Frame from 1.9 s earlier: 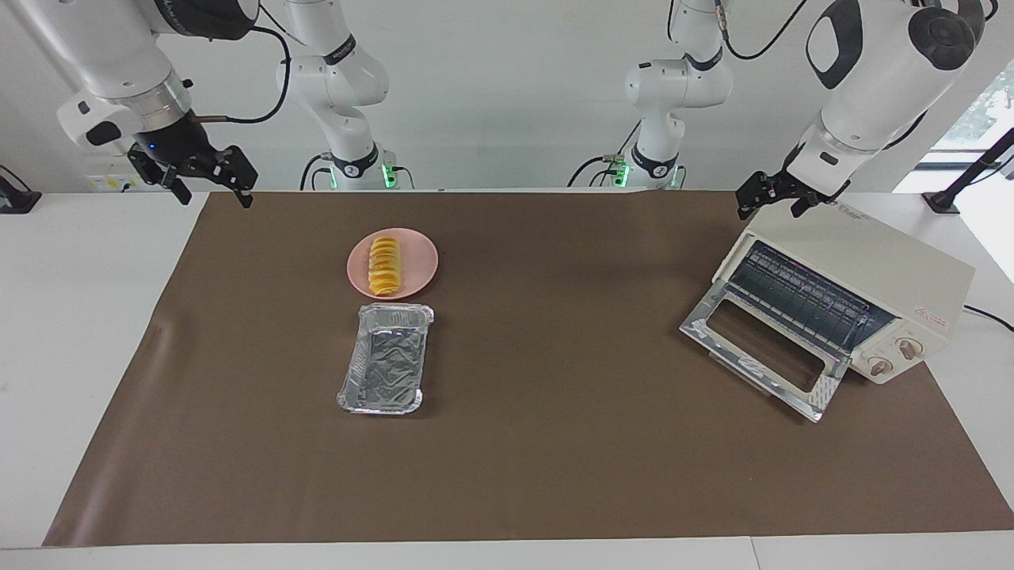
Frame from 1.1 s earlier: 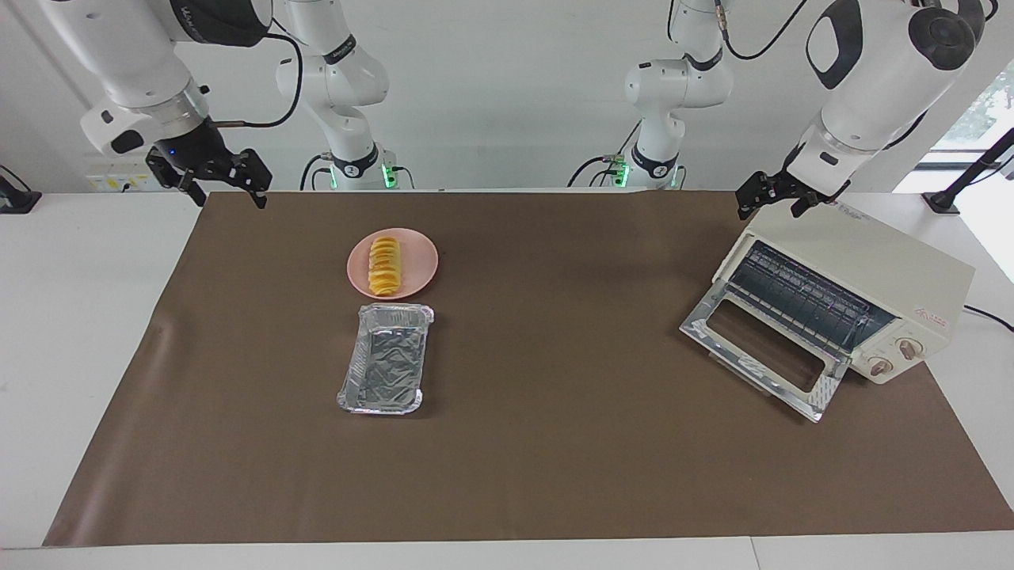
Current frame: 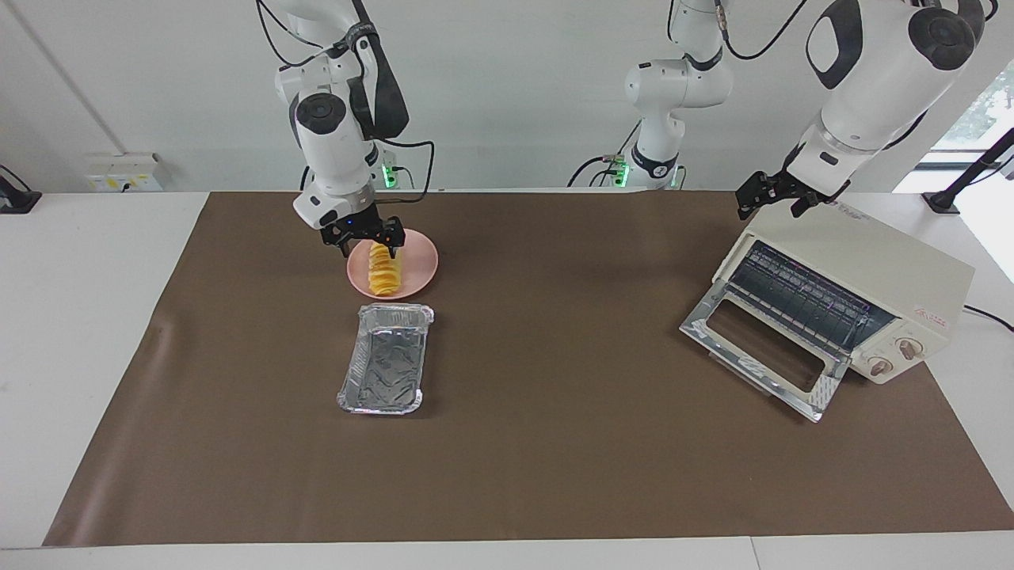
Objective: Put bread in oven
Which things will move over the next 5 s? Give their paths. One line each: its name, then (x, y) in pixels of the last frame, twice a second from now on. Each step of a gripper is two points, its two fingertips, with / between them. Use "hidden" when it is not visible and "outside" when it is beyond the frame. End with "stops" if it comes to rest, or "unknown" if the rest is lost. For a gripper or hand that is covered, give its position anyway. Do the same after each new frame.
yellow ridged bread: (385, 266) (385, 266) (387, 268) (381, 253) (375, 238) (376, 297) (376, 348) (384, 359) (400, 358) stops
robot's right gripper: (350, 259)/(392, 260) (358, 269)/(397, 270) (378, 270)/(397, 270) (388, 268)/(391, 268) (375, 235)/(379, 235) (370, 288)/(374, 288) (368, 358)/(371, 358) (386, 362)/(390, 362) (397, 363)/(401, 363) (379, 358)/(411, 360) (336, 349)/(380, 353)

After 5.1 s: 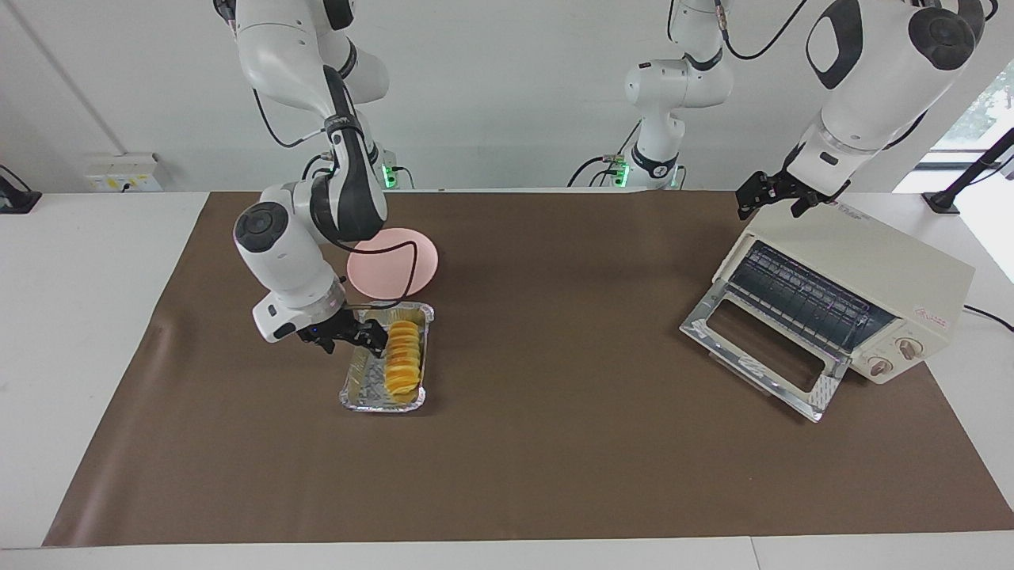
yellow ridged bread: (402, 358) (402, 358) (399, 358) (442, 366) (501, 376) (536, 380) stops
aluminium foil tray: (388, 358) (388, 358) (385, 356) (430, 364) (493, 374) (529, 378) stops
robot's left gripper: (746, 215)/(795, 213) (746, 215)/(795, 213) (746, 215)/(795, 213) (746, 215)/(795, 213) (746, 215)/(795, 213) (746, 215)/(795, 213) (746, 215)/(795, 213) (746, 215)/(795, 213) (748, 220)/(796, 215) (739, 240)/(790, 236) (596, 292)/(649, 294)
robot's right gripper: (332, 349)/(376, 354) (334, 348)/(370, 353) (351, 350)/(361, 351) (382, 358)/(383, 359) (465, 370)/(466, 370) (499, 368)/(500, 368) (490, 369)/(501, 369) (418, 348)/(468, 349) (296, 264)/(352, 262) (261, 241)/(316, 241) (233, 243)/(288, 244)

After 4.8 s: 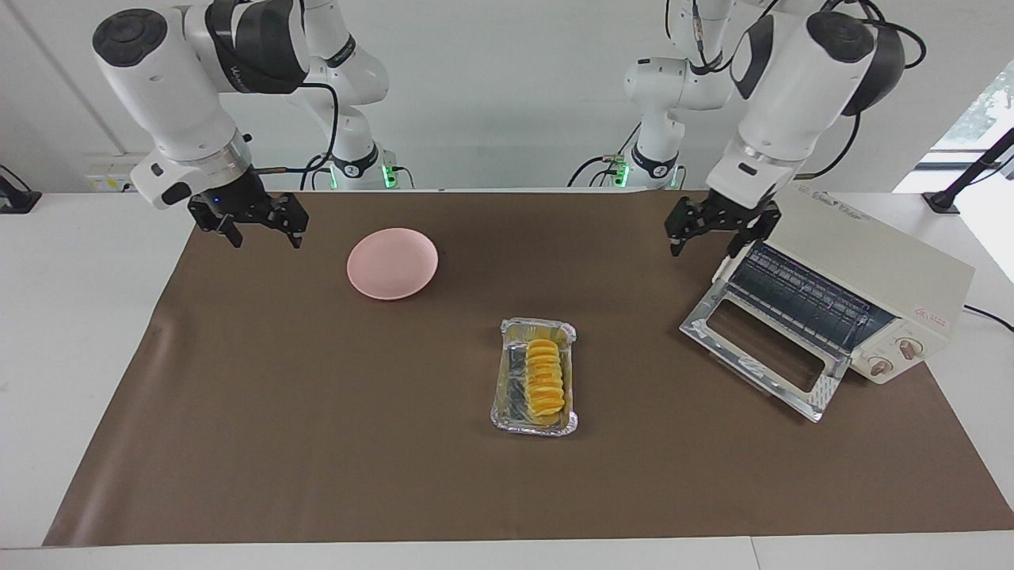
yellow ridged bread: (543, 378) (543, 378) (543, 378) (543, 378) (543, 378) (567, 373) (620, 361) (677, 344) (734, 331) (775, 330) (801, 322)
aluminium foil tray: (534, 377) (534, 377) (534, 377) (534, 377) (534, 377) (559, 372) (614, 362) (674, 346) (735, 333) (780, 333) (811, 326)
robot's left gripper: (656, 261)/(709, 263) (529, 333)/(578, 337) (490, 348)/(537, 352) (481, 354)/(521, 357) (487, 359)/(513, 361) (503, 365)/(505, 365) (542, 359)/(543, 359) (644, 332)/(645, 332) (700, 334)/(700, 333) (763, 344)/(764, 344) (788, 336)/(788, 335)

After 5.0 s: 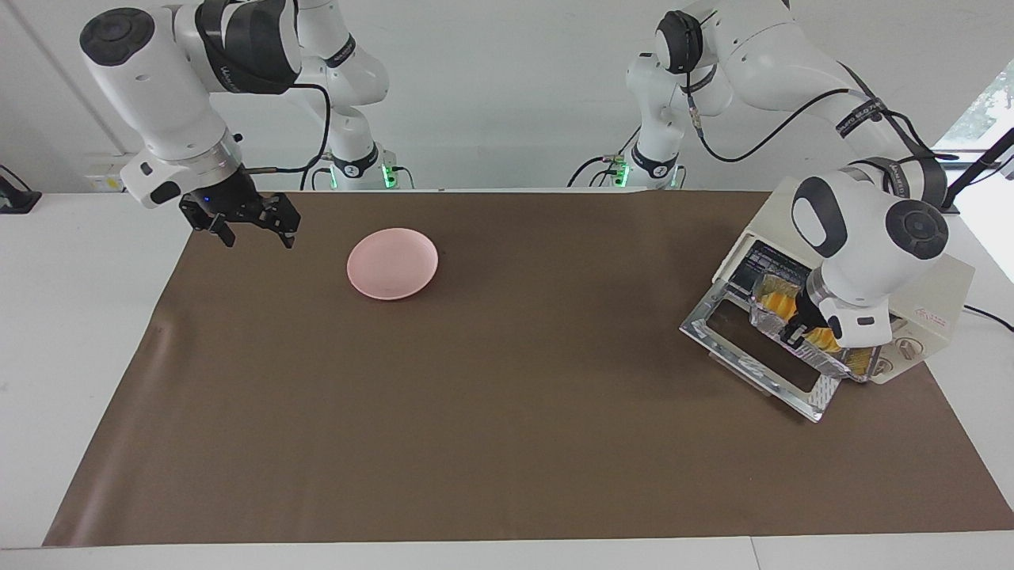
yellow ridged bread: (802, 321) (800, 316) (783, 312) (794, 303) (799, 297) stops
aluminium foil tray: (811, 326) (808, 323) (789, 315) (800, 309) (805, 304) stops
robot's left gripper: (787, 336)/(788, 335) (783, 330)/(784, 329) (768, 326)/(769, 326) (786, 317)/(786, 317) (786, 312)/(787, 311) (786, 311)/(787, 308) (779, 325)/(800, 295) (807, 324)/(845, 297) (802, 253)/(852, 249) (769, 222)/(819, 226) (760, 200)/(811, 206)

